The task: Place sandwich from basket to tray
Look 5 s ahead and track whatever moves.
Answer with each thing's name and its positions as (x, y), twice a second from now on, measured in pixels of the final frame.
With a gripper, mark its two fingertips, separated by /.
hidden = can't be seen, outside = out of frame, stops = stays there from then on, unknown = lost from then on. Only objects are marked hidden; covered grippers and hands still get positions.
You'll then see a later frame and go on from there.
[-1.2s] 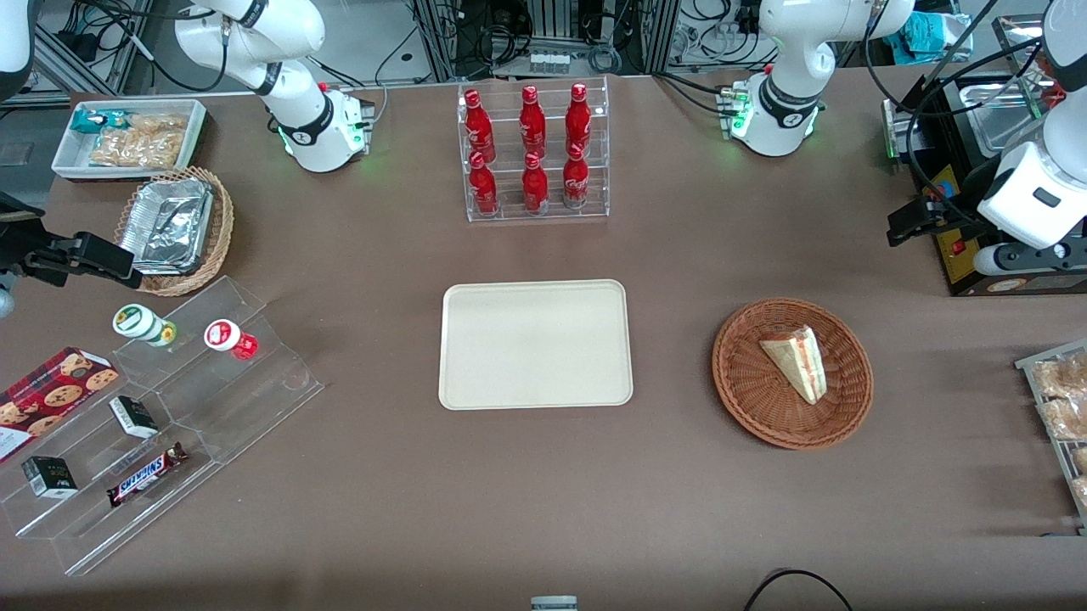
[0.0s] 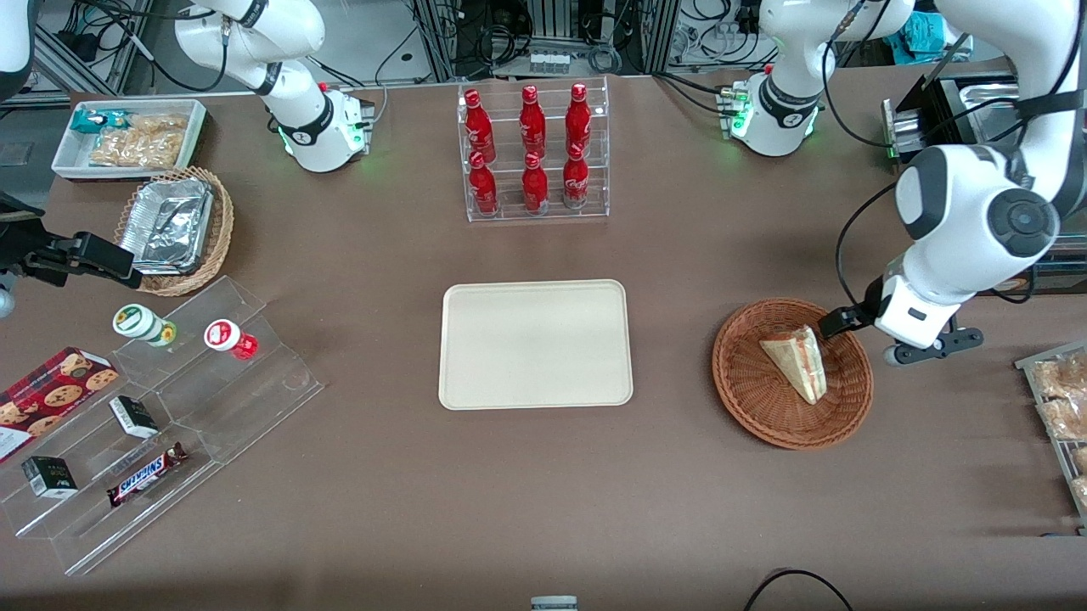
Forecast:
triangular sandwich: (797, 362) (797, 362) (797, 362) (784, 363) (764, 366) (728, 367) (622, 359) (560, 350) (532, 343) stops
gripper: (826, 335)/(874, 321) (803, 343)/(840, 317) (793, 354)/(828, 328) (789, 356)/(815, 333) (794, 348)/(803, 341) (727, 350)/(740, 346) (619, 340)/(627, 339) (544, 320)/(551, 319) (531, 320)/(539, 319) (525, 324)/(544, 321) (520, 318)/(568, 310)

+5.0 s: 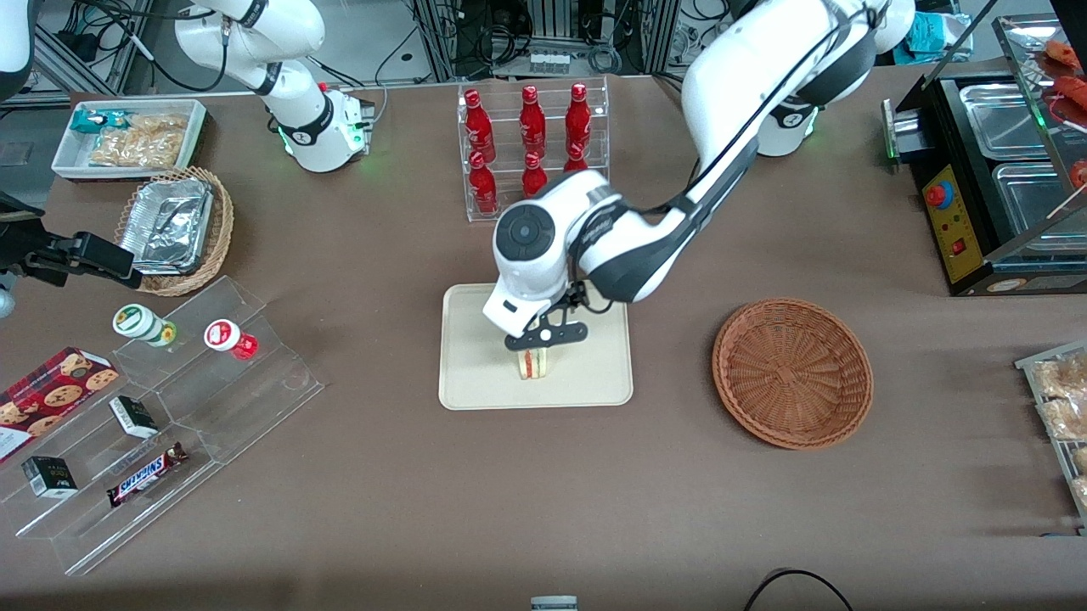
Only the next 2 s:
gripper: (522, 317)/(571, 309) (613, 335)/(664, 314) (695, 324)/(748, 306) (765, 276)/(823, 267) (869, 245)/(934, 247)

